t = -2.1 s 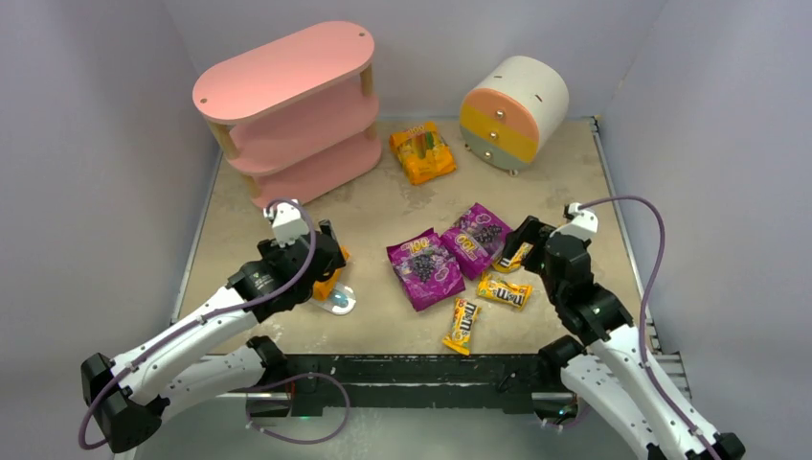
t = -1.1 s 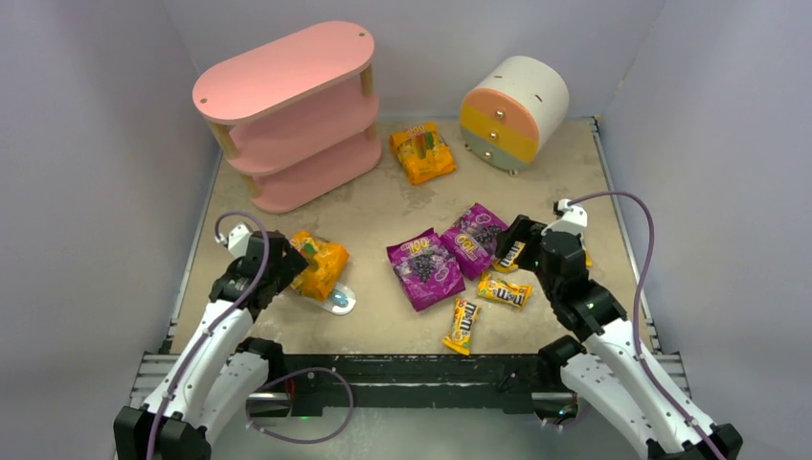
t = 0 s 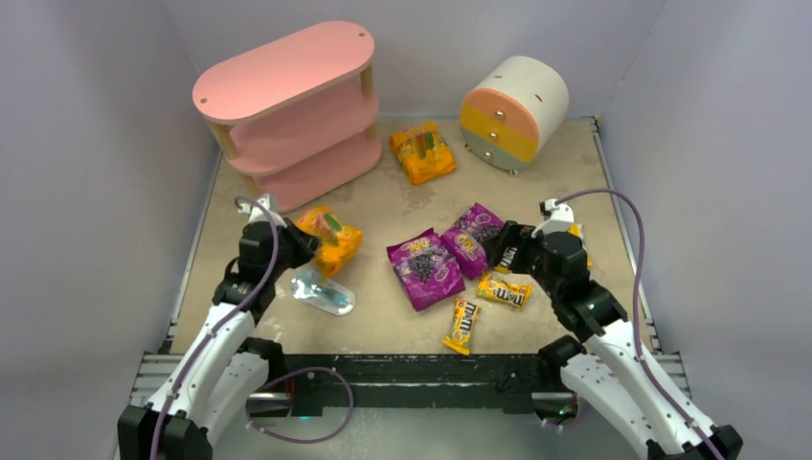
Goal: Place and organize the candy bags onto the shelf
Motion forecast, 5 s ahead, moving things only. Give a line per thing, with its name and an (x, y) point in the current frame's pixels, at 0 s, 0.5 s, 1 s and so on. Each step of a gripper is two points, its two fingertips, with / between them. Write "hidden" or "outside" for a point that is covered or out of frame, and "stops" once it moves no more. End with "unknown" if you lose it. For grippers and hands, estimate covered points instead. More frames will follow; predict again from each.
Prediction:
orange candy bag: (329, 240) (381, 226) (401, 242) (403, 242) (407, 238) (418, 221) (421, 202) (422, 199) (424, 207) (365, 214) (332, 203)
robot's left gripper: (317, 239)/(319, 238) (380, 233)/(380, 234) (388, 244)/(388, 246) (390, 243)/(391, 245) (393, 241)/(393, 247) (376, 223)/(385, 250) (389, 228)/(389, 245) (400, 224)/(404, 234) (413, 229)/(413, 230) (368, 232)/(370, 231) (337, 210)/(339, 209)
robot's right gripper: (484, 241)/(518, 244) (447, 245)/(469, 231) (428, 246)/(434, 229) (426, 246)/(428, 229) (415, 232)/(418, 227) (428, 214)/(430, 213) (430, 200)/(432, 200) (425, 197)/(426, 197) (427, 197)/(437, 200) (465, 187)/(494, 194) (483, 199)/(515, 205)

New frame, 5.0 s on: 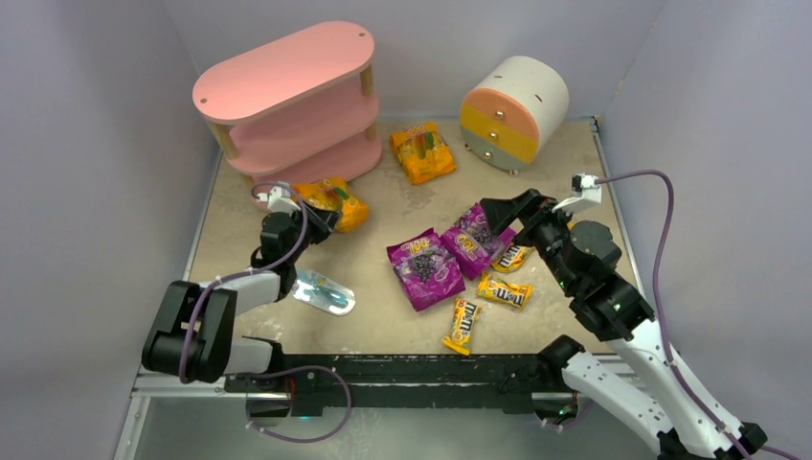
orange candy bag: (332, 205) (333, 179) (330, 175) (329, 178) (329, 179) (328, 178) (328, 171) (322, 158) (330, 150) (348, 147) (347, 146)
robot's left gripper: (337, 212)/(339, 211) (338, 184)/(340, 183) (335, 181)/(337, 180) (315, 194)/(331, 179) (314, 220)/(330, 202) (330, 211)/(338, 196) (339, 187)/(340, 184) (326, 168)/(328, 166) (334, 162)/(335, 161) (352, 159)/(353, 158) (350, 159)/(352, 156)

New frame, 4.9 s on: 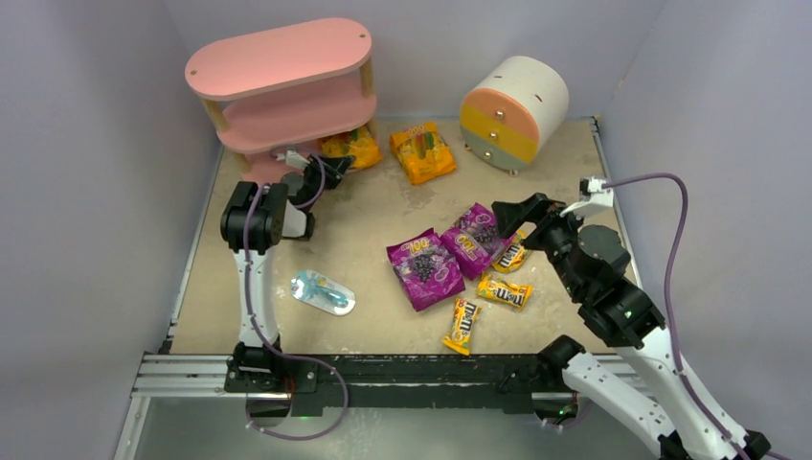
orange candy bag: (422, 152) (422, 152) (422, 152) (422, 152) (422, 152) (422, 152) (423, 153) (423, 153) (425, 157) (405, 202) (394, 222)
robot's left gripper: (351, 159)/(353, 157) (338, 168)/(346, 156) (346, 188)/(355, 176) (363, 193)/(390, 187) (294, 240)/(330, 228) (288, 267)/(323, 252) (291, 267)/(325, 253) (293, 269)/(327, 255) (333, 254)/(360, 247) (367, 217)/(373, 228) (373, 214)/(370, 237)
robot's right gripper: (495, 202)/(530, 207) (496, 203)/(530, 210) (498, 204)/(531, 210) (485, 235)/(521, 240) (442, 214)/(476, 211) (422, 164)/(450, 183) (425, 158)/(439, 181) (430, 162)/(431, 162) (438, 149)/(439, 149) (428, 187)/(428, 187) (409, 200)/(409, 200)

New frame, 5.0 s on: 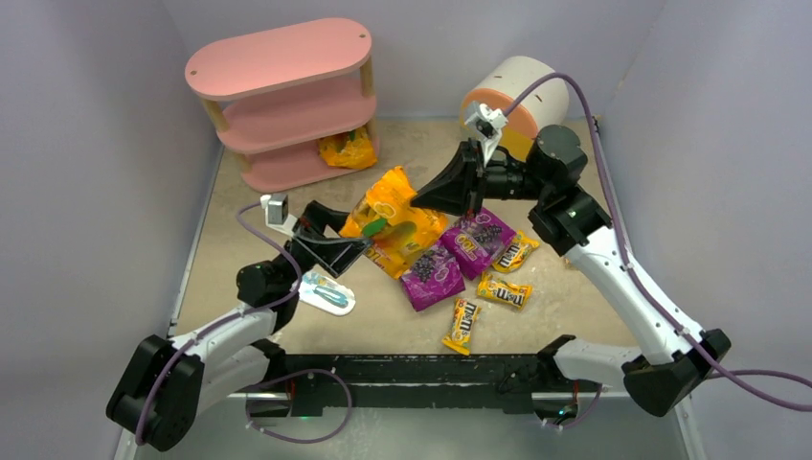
orange candy bag: (395, 222) (388, 225) (402, 229) (410, 246) (413, 252) (414, 253) (413, 240) (416, 226) (411, 173) (399, 160) (423, 153)
robot's left gripper: (373, 214)/(371, 237) (376, 222)/(374, 231) (392, 214)/(394, 223) (401, 240)/(403, 248) (408, 245)/(409, 254) (406, 243)/(407, 252) (408, 228)/(410, 237) (345, 169)/(378, 193) (337, 203)/(357, 203) (376, 191)/(379, 194) (357, 193)/(359, 200)
robot's right gripper: (411, 199)/(411, 199) (399, 192)/(399, 192) (428, 211)/(448, 178) (423, 226)/(433, 185) (408, 251)/(407, 210) (411, 256)/(409, 223) (412, 232)/(412, 224) (426, 215)/(427, 214) (427, 170)/(427, 170) (416, 153)/(417, 154) (433, 151)/(433, 151)

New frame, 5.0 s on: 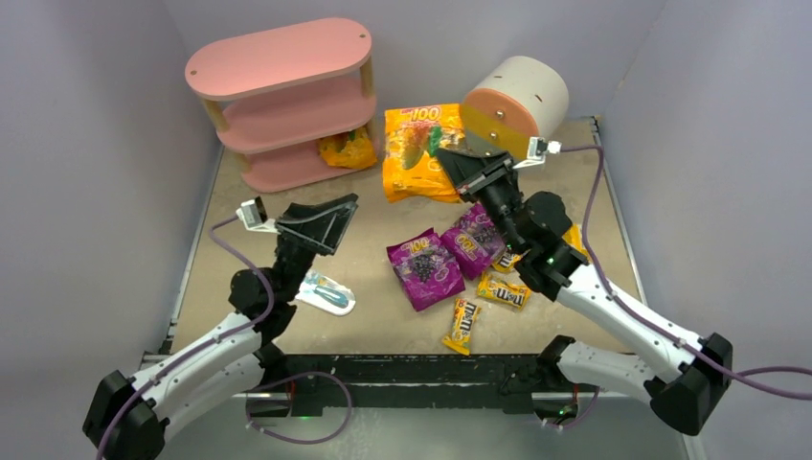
orange candy bag: (425, 152) (401, 156) (385, 170) (364, 189) (321, 205) (292, 193) (289, 178) (287, 173) (288, 175) (288, 179) (290, 182)
robot's left gripper: (355, 192)/(356, 201) (388, 197)/(393, 201) (380, 188)/(384, 191) (368, 197)/(369, 197) (319, 213)/(324, 211) (291, 197)/(295, 194) (289, 177)/(292, 175) (289, 179)/(291, 175) (284, 188)/(291, 174) (266, 194)/(281, 174) (258, 200)/(277, 179)
robot's right gripper: (437, 149)/(438, 150) (412, 152)/(413, 152) (392, 170)/(392, 170) (386, 183)/(396, 191) (434, 189)/(462, 197) (457, 188)/(486, 198) (471, 184)/(499, 196) (474, 183)/(500, 196) (475, 183)/(500, 197) (475, 185)/(500, 199) (478, 190)/(503, 204)

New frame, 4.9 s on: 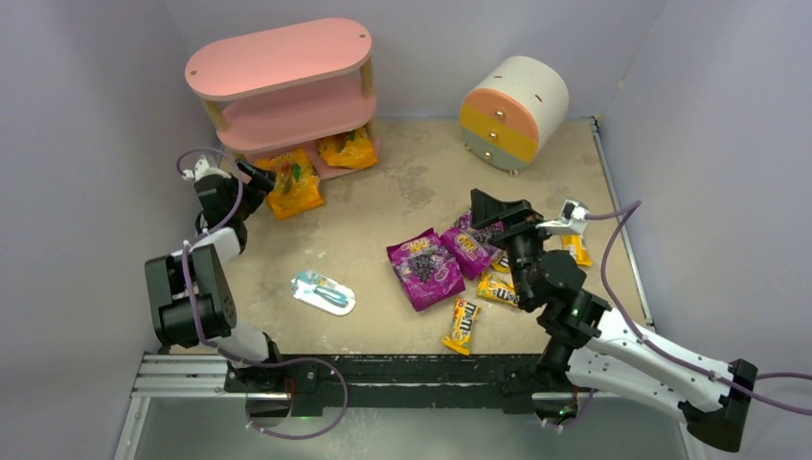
orange candy bag: (289, 183) (291, 177) (292, 170) (291, 162) stops
robot's left gripper: (255, 196)/(274, 174) (291, 220)/(310, 201) (293, 206)/(310, 187) (291, 188)/(306, 168) (291, 180)/(306, 161) (291, 205)/(311, 185) (314, 245)/(339, 233) (319, 256)/(343, 245) (322, 260)/(346, 249) (328, 257)/(351, 249) (361, 257)/(379, 257)
robot's right gripper: (476, 189)/(501, 203) (477, 194)/(503, 208) (478, 194)/(506, 208) (480, 192)/(511, 206) (480, 193)/(512, 207) (472, 205)/(507, 214) (424, 263)/(458, 253) (424, 267)/(455, 259) (422, 261)/(453, 253) (419, 260)/(427, 257) (428, 246)/(428, 246)

